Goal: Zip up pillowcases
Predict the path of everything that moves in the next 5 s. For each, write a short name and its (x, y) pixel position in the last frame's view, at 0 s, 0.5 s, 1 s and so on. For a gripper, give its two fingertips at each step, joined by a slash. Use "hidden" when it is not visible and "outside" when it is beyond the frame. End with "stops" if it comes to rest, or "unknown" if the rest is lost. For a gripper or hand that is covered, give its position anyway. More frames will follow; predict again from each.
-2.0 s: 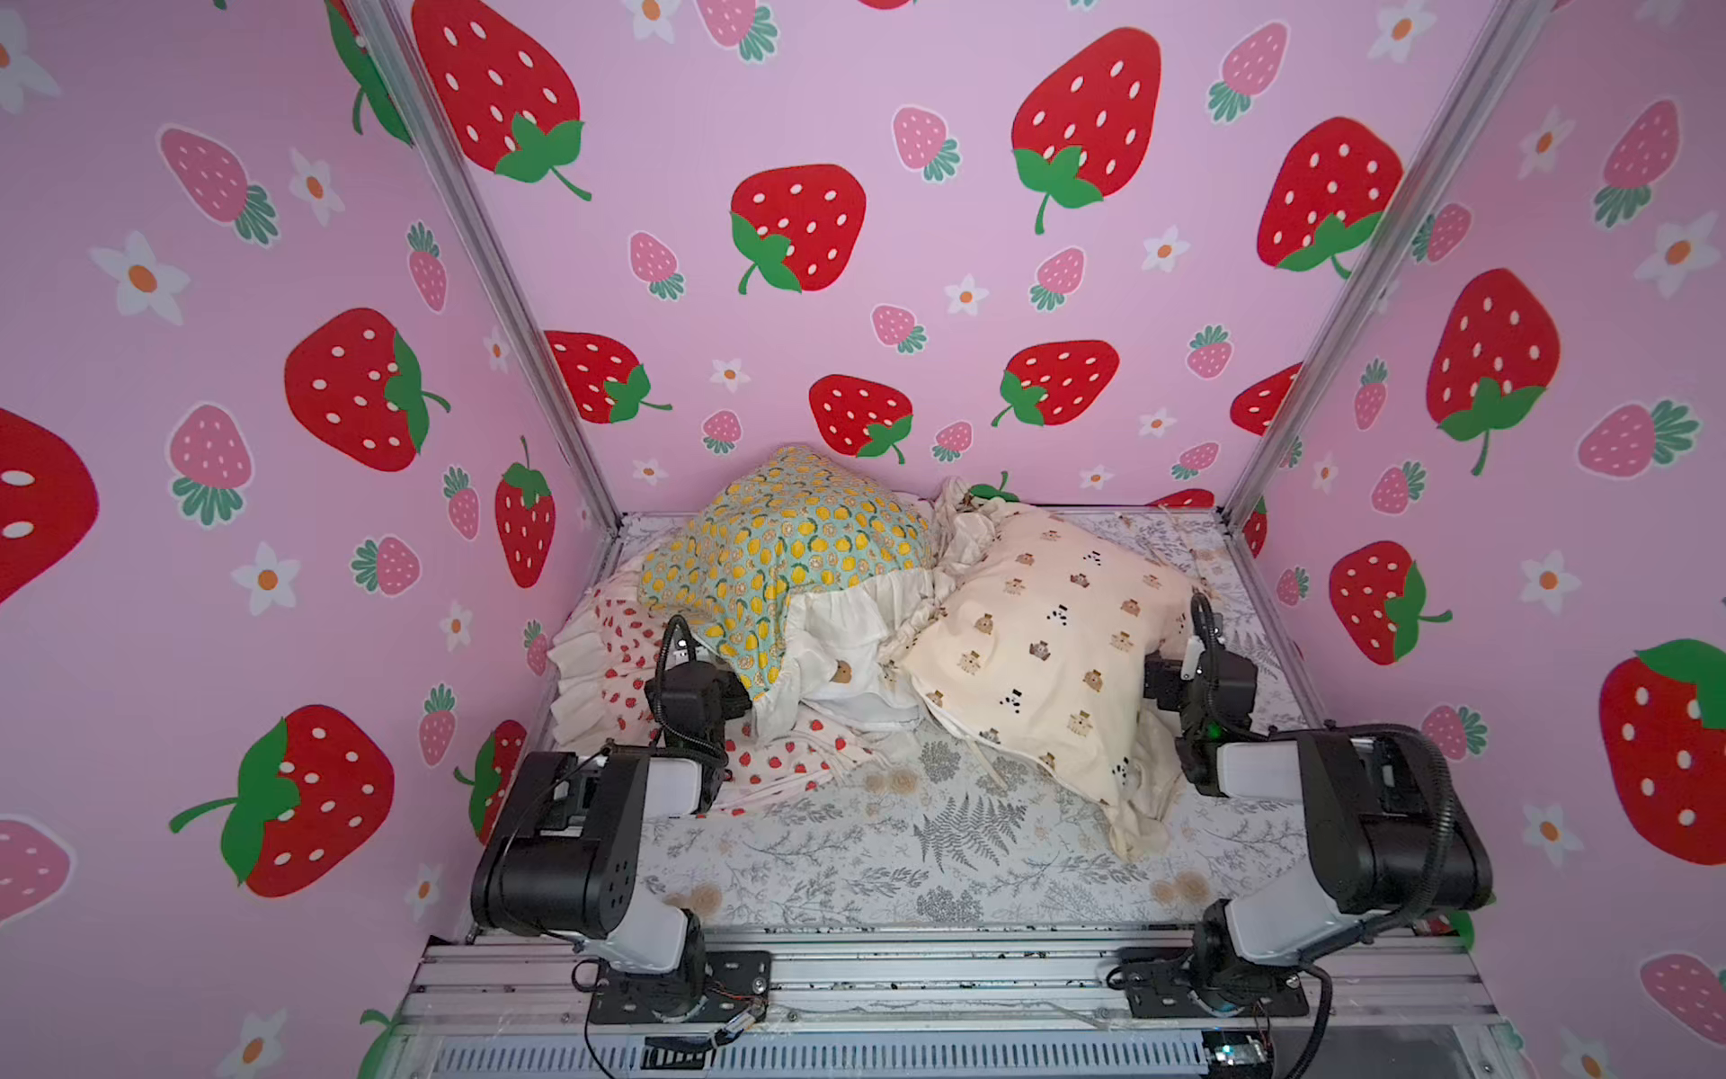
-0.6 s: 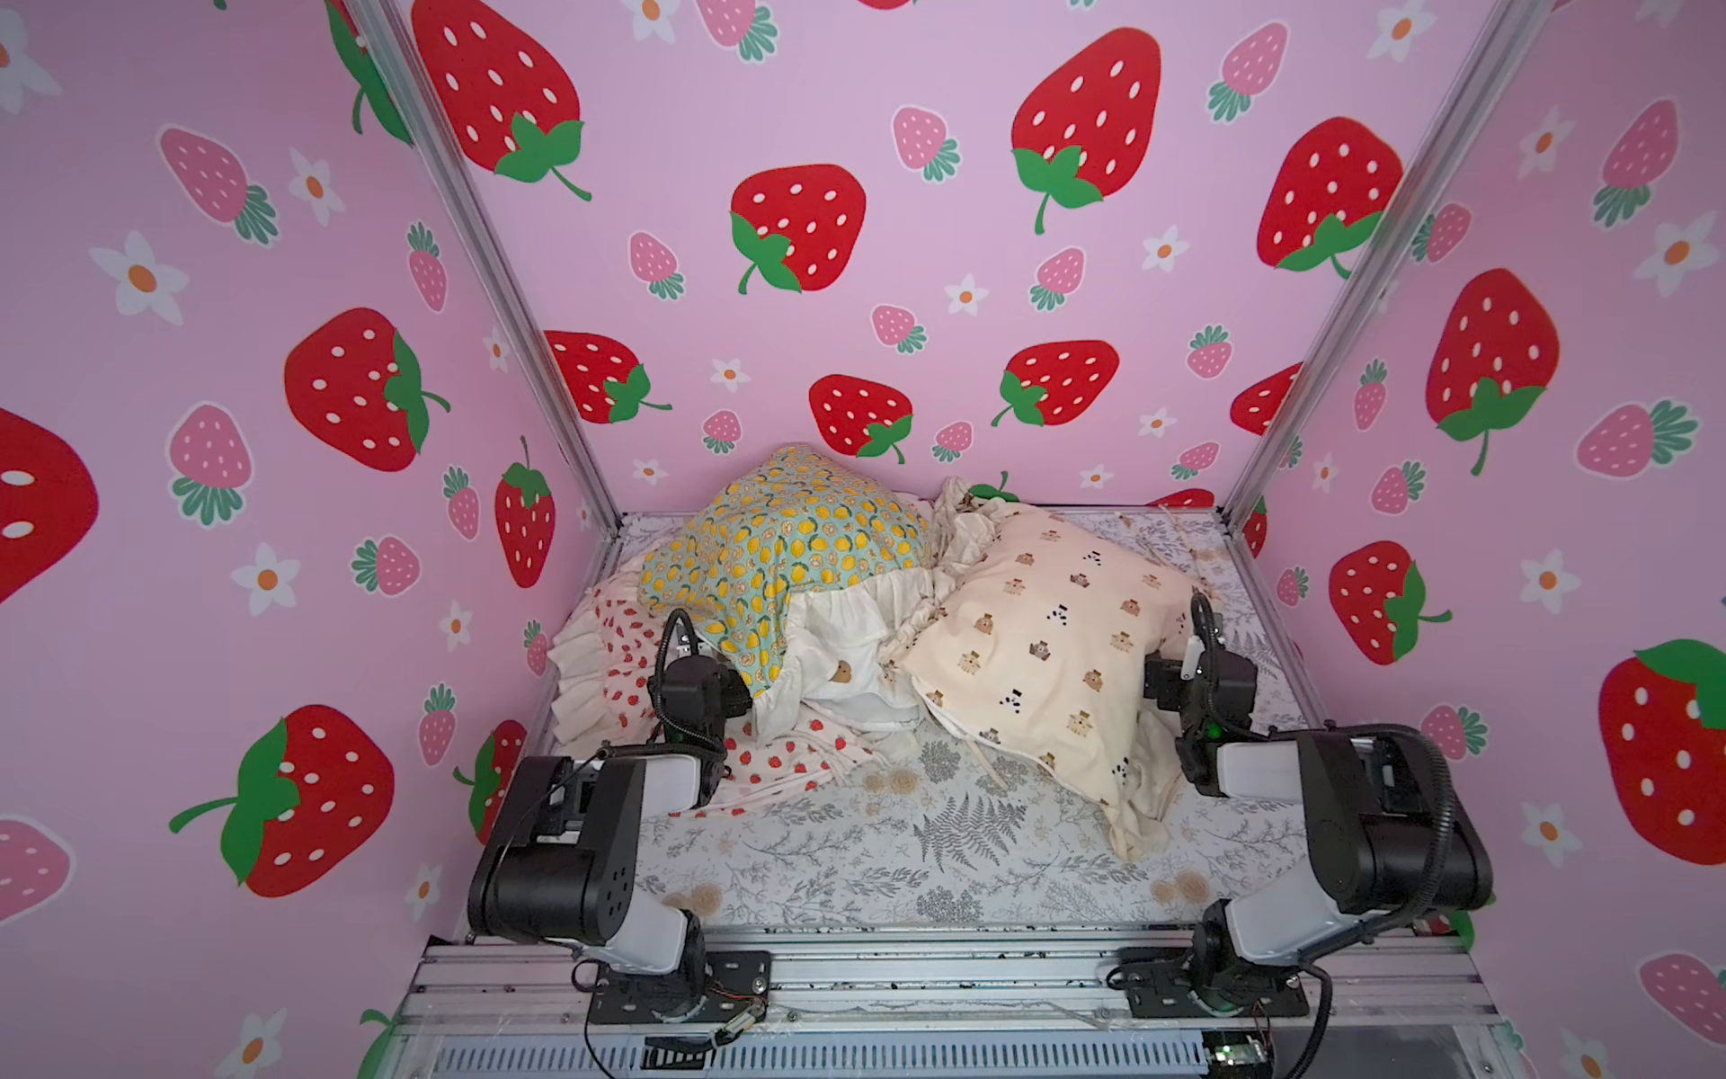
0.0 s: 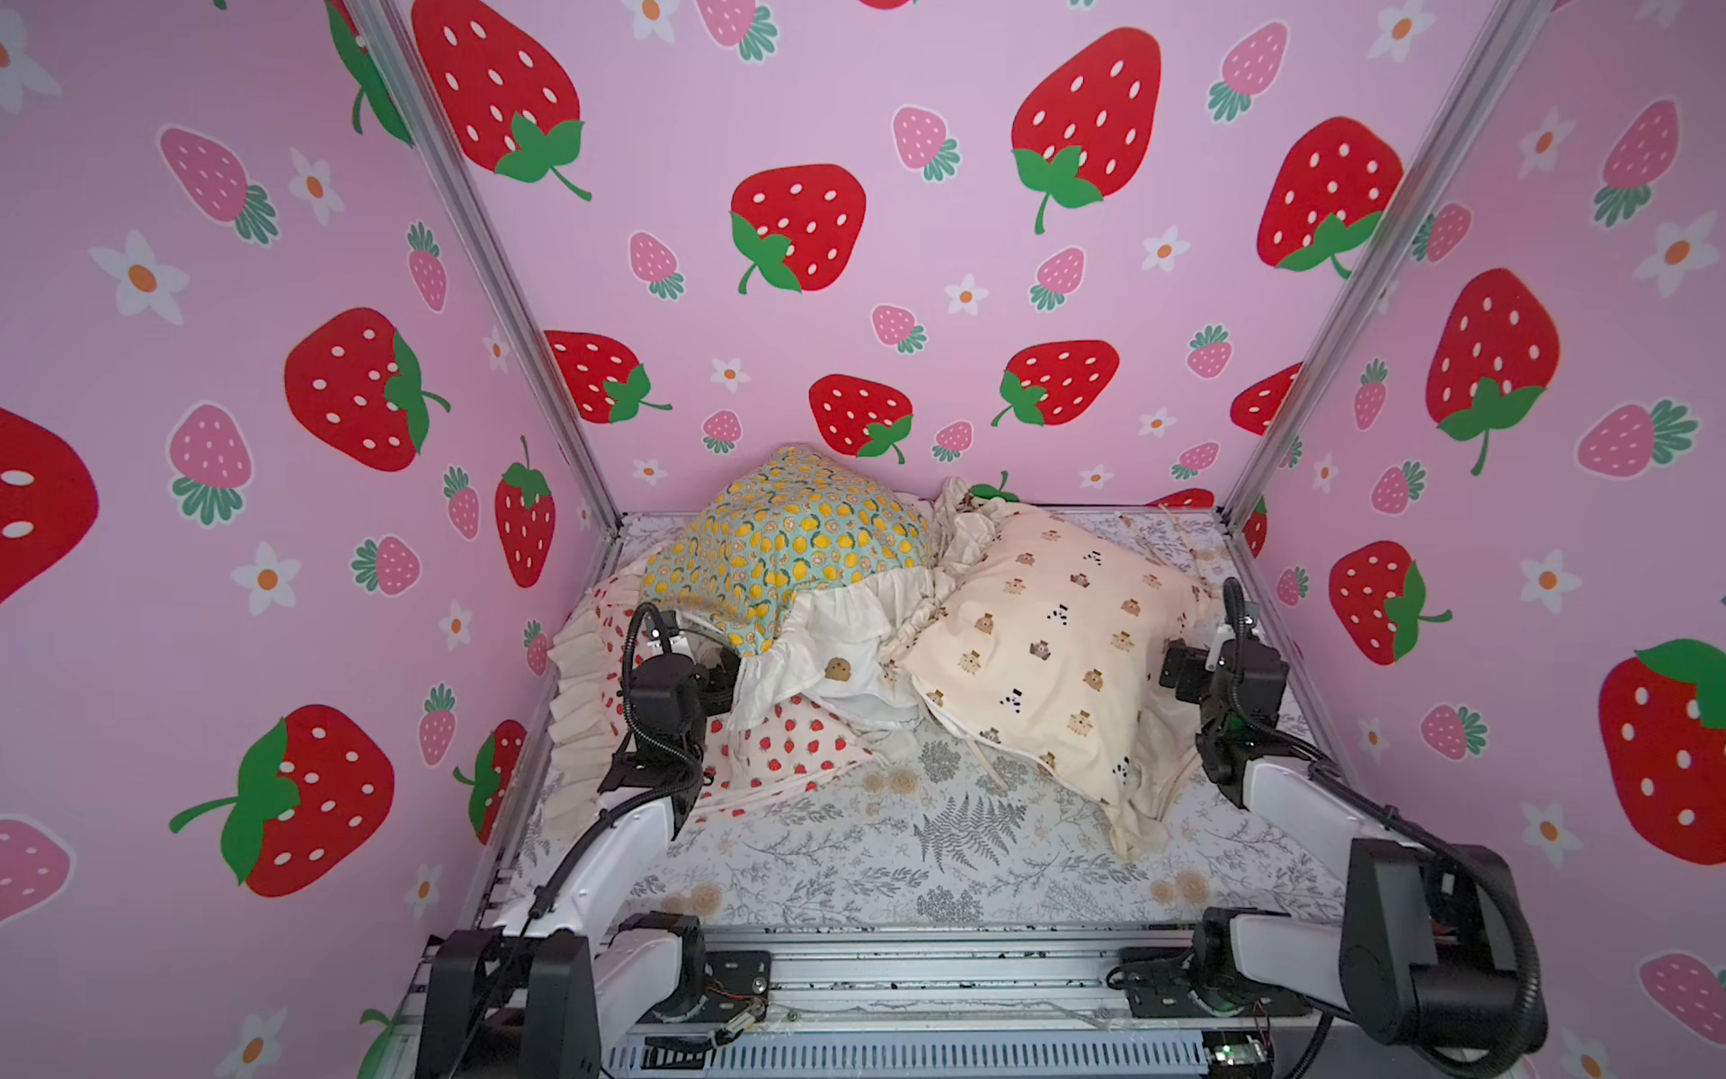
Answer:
left gripper: (688, 650)/(734, 655) (666, 642)/(699, 672) (657, 680)/(687, 710) (757, 669)/(768, 713) (874, 690)/(866, 743) (916, 698)/(907, 750) (927, 696)/(919, 742) (943, 687)/(942, 728) (962, 685)/(960, 718) (976, 691)/(971, 712) (976, 693)/(971, 709)
right gripper: (1170, 647)/(1168, 680) (1197, 634)/(1179, 674) (1134, 627)/(1118, 672) (1085, 677)/(1073, 727) (1055, 725)/(1052, 778) (1035, 743)/(1030, 794) (1093, 709)/(1080, 756) (1138, 685)/(1122, 726) (1137, 691)/(1119, 732) (1108, 707)/(1095, 753) (1068, 728)/(1063, 777)

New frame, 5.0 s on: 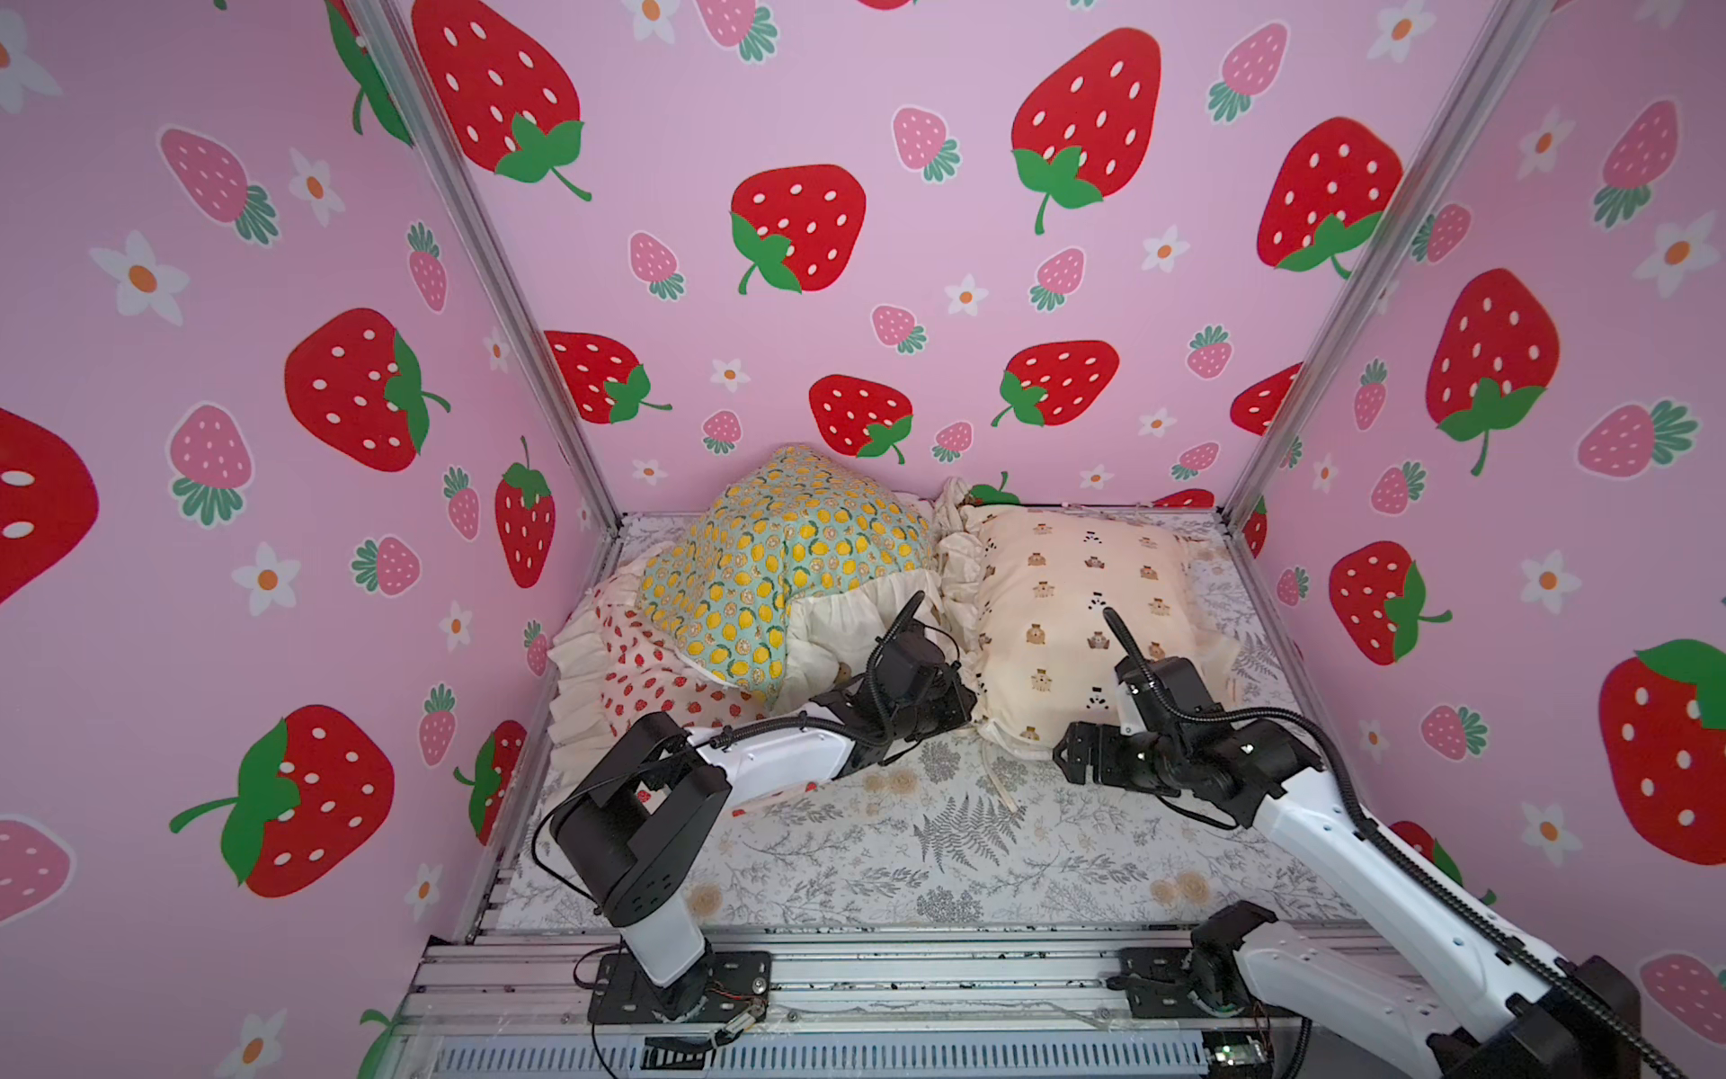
right gripper: (1068, 728)/(1063, 777) (1027, 739)/(1038, 777) (1013, 739)/(1028, 772) (1001, 738)/(1019, 768) (1001, 734)/(1019, 766) (999, 726)/(1014, 756) (1005, 724)/(1017, 753) (1012, 725)/(1023, 750) (1015, 722)/(1024, 742) (1015, 719)/(1023, 735) (1006, 713)/(1012, 726)

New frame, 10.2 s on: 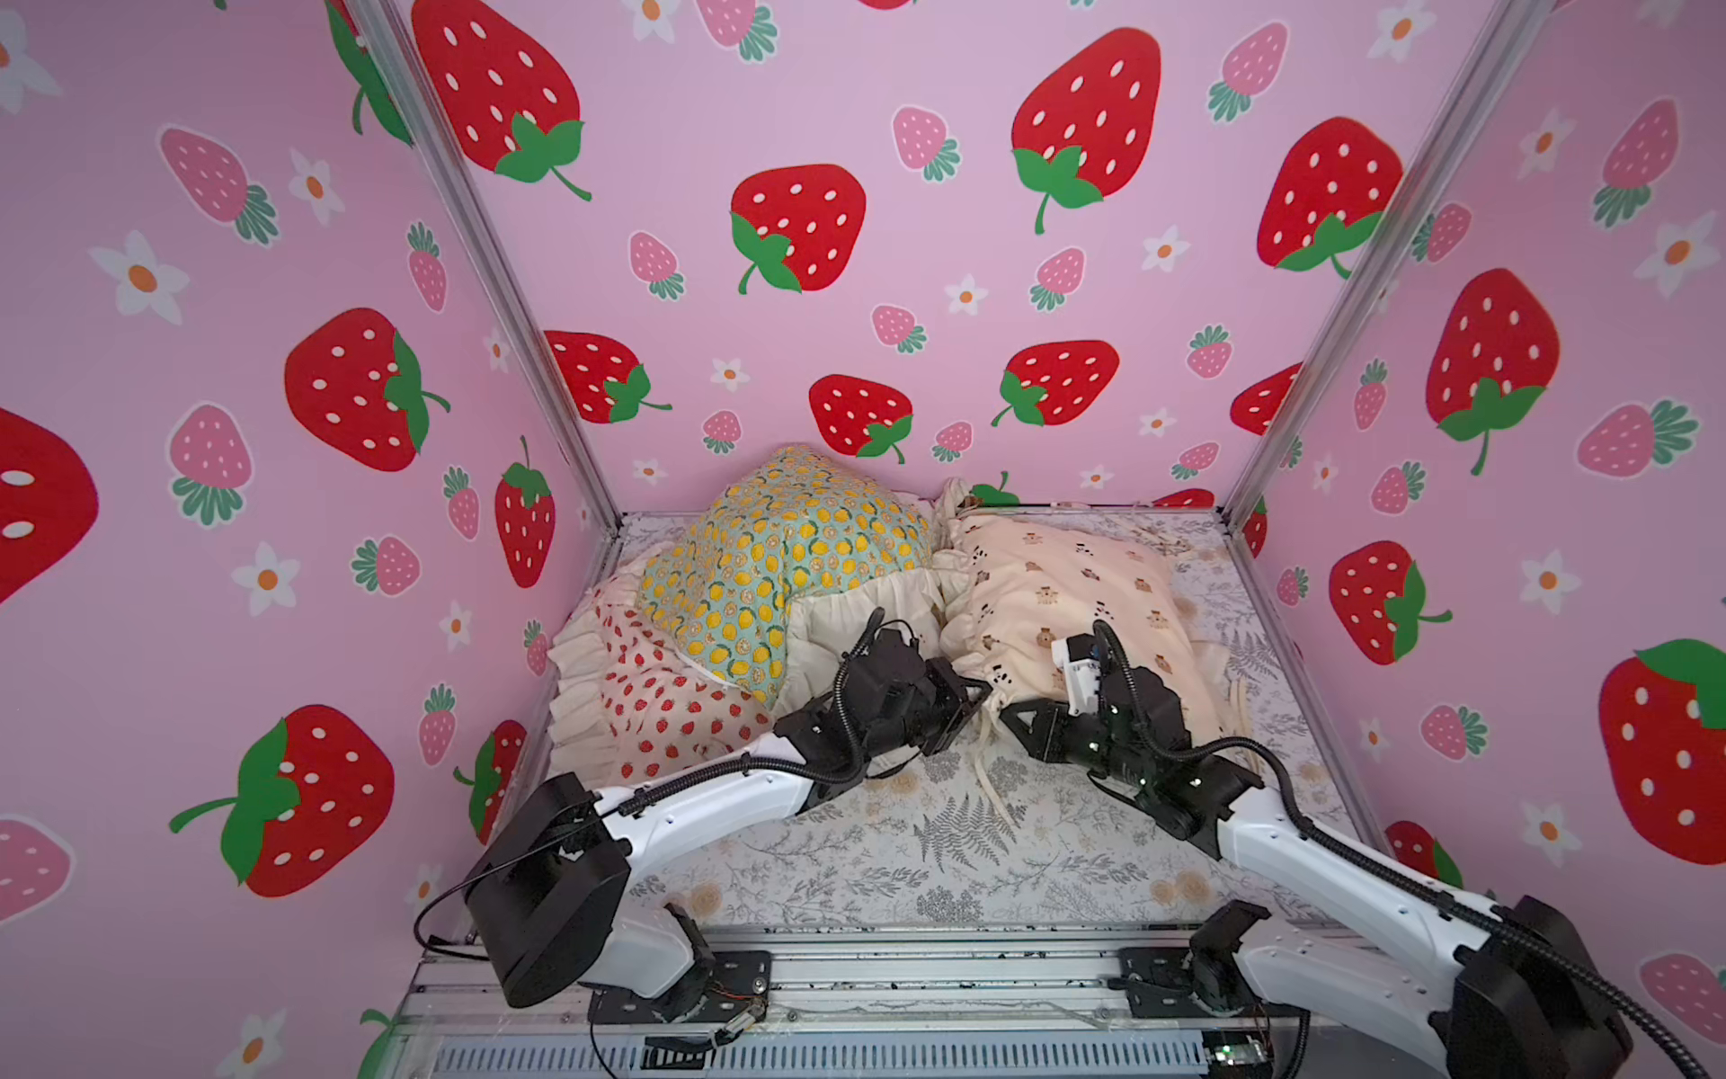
cream animal-print pillow: (1087, 634) (1087, 634) (1085, 633) (1077, 630) (1059, 630) (1042, 634) (1038, 639) (1067, 639) (1113, 644) stops
left gripper: (992, 682)/(990, 691) (992, 682)/(989, 691) (986, 679)/(983, 687) (970, 669)/(968, 677) (936, 653)/(934, 661) (896, 629)/(893, 637) (882, 618)/(880, 626) (956, 642)/(954, 651) (1075, 689)/(1071, 703) (1021, 666)/(1014, 703) (947, 643)/(941, 695)
right gripper: (998, 707)/(1003, 720) (996, 709)/(1001, 719) (1003, 709)/(1006, 718) (1021, 714)/(1024, 722) (1041, 734)/(1044, 742) (1079, 762)/(1082, 770) (1132, 776)/(1134, 784) (1187, 749)/(1188, 758) (1250, 706)/(1246, 720) (1159, 687)/(1150, 717) (1059, 685)/(1052, 728)

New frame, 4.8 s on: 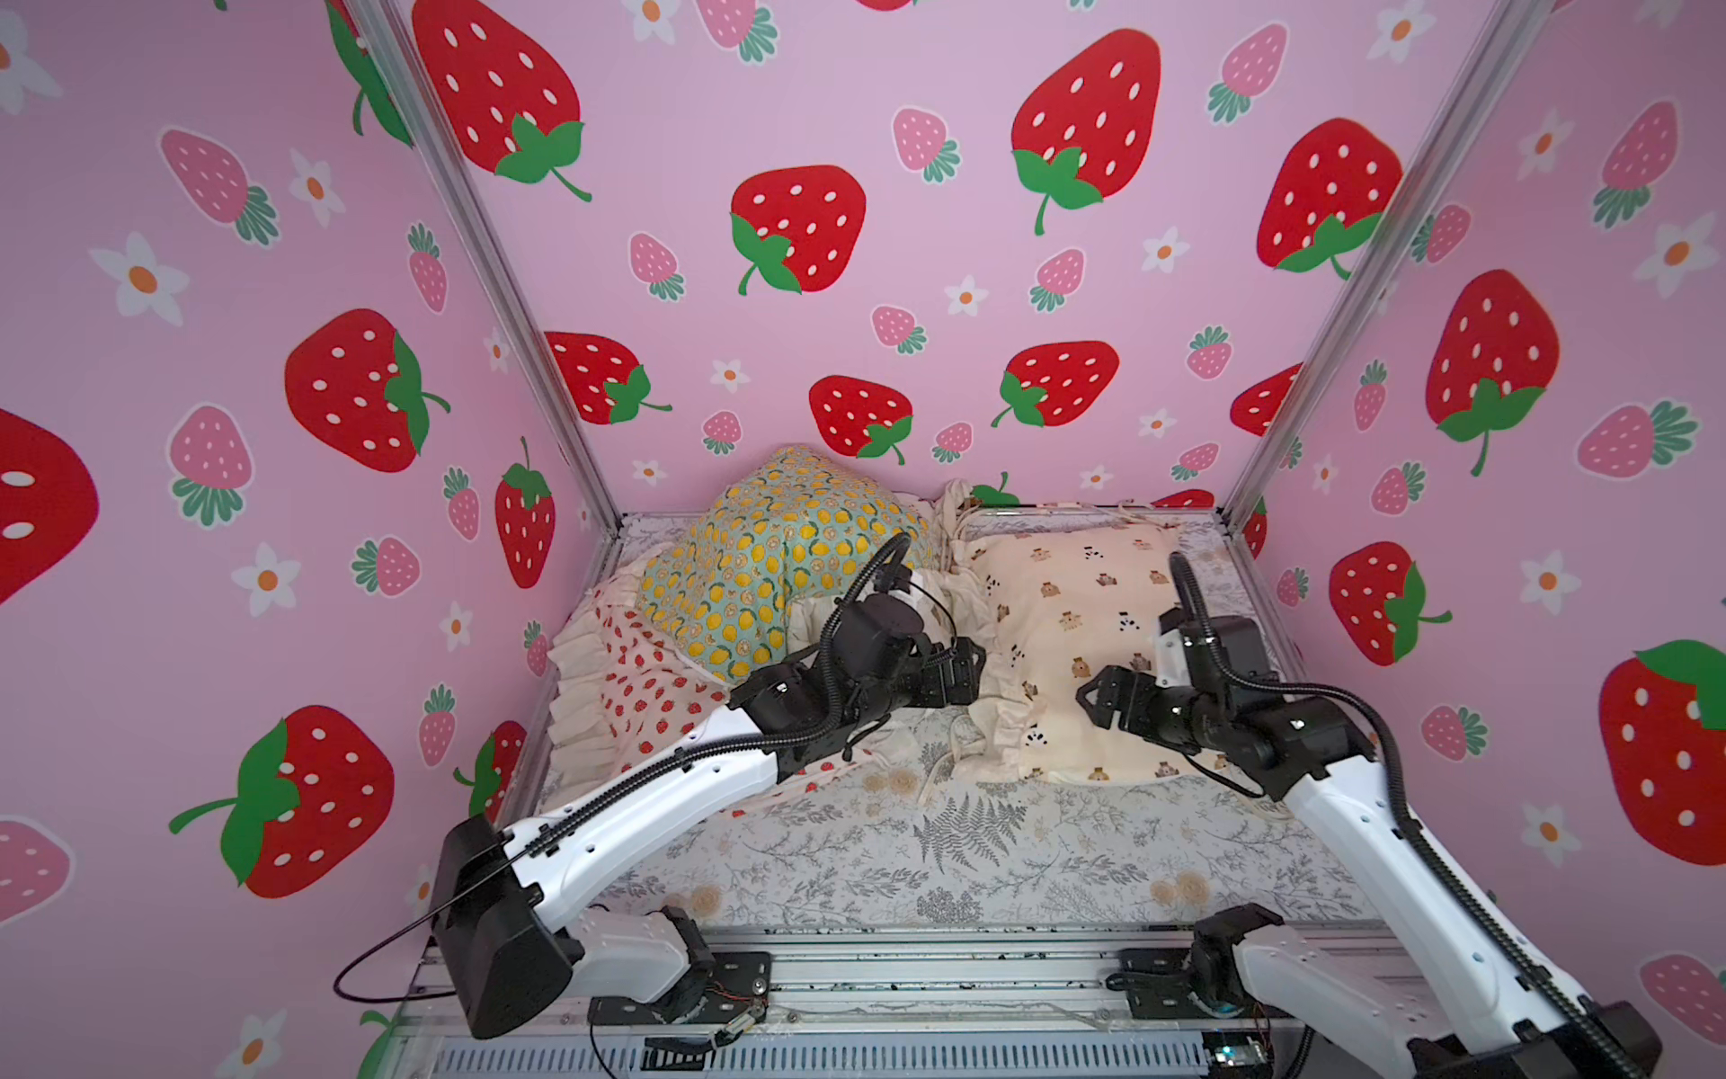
lemon-print pillow: (785, 564) (785, 558) (790, 556) (792, 556) (795, 554) (826, 548) (877, 574) (877, 582) (885, 595) stops
left gripper: (982, 647)/(974, 699) (895, 637)/(893, 691) (796, 645)/(804, 688) (784, 665)/(795, 695) (786, 645)/(795, 661) (924, 558)/(927, 581) (1028, 582)/(1024, 620) (969, 597)/(953, 645) (869, 621)/(861, 667) (812, 638)/(809, 668) (826, 626)/(820, 649)
right gripper: (1095, 674)/(1084, 715) (1006, 701)/(1003, 747) (1044, 653)/(1041, 699) (1017, 662)/(1016, 710) (1020, 670)/(1018, 719) (1071, 651)/(1066, 704) (1108, 644)/(1100, 696) (1066, 667)/(1064, 716) (1013, 689)/(1012, 727) (968, 687)/(971, 719) (951, 667)/(957, 696)

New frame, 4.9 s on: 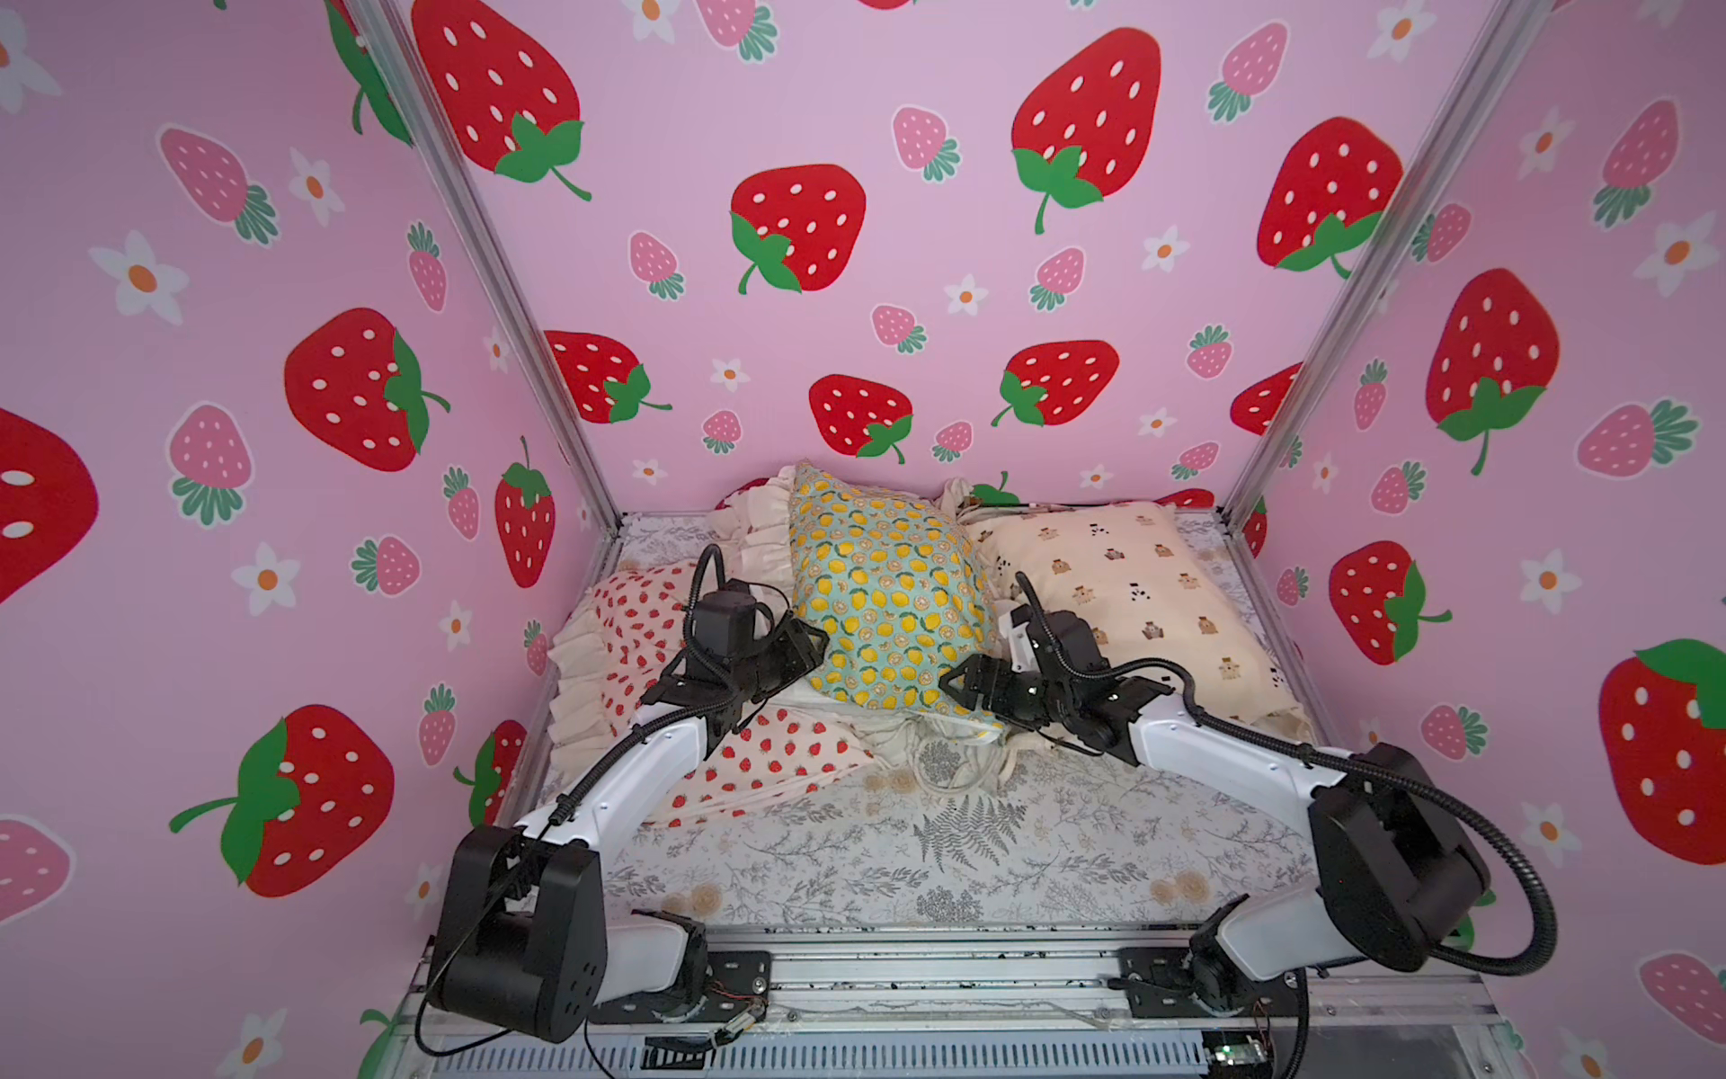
left gripper: (825, 631)/(820, 655) (827, 606)/(822, 623) (825, 591)/(821, 605) (813, 612)/(808, 628) (807, 627)/(802, 643) (862, 674)/(857, 694) (892, 715)/(886, 755) (913, 755)/(906, 803) (915, 727)/(912, 770) (905, 709)/(901, 737) (895, 691)/(890, 704)
right gripper: (947, 672)/(952, 701) (970, 649)/(975, 676) (1000, 607)/(1009, 637) (978, 660)/(986, 687) (981, 657)/(984, 677) (1017, 618)/(1017, 634) (1025, 619)/(1025, 636) (1027, 616)/(1027, 632) (1021, 627)/(1024, 645) (989, 674)/(1004, 700) (957, 720)/(984, 755)

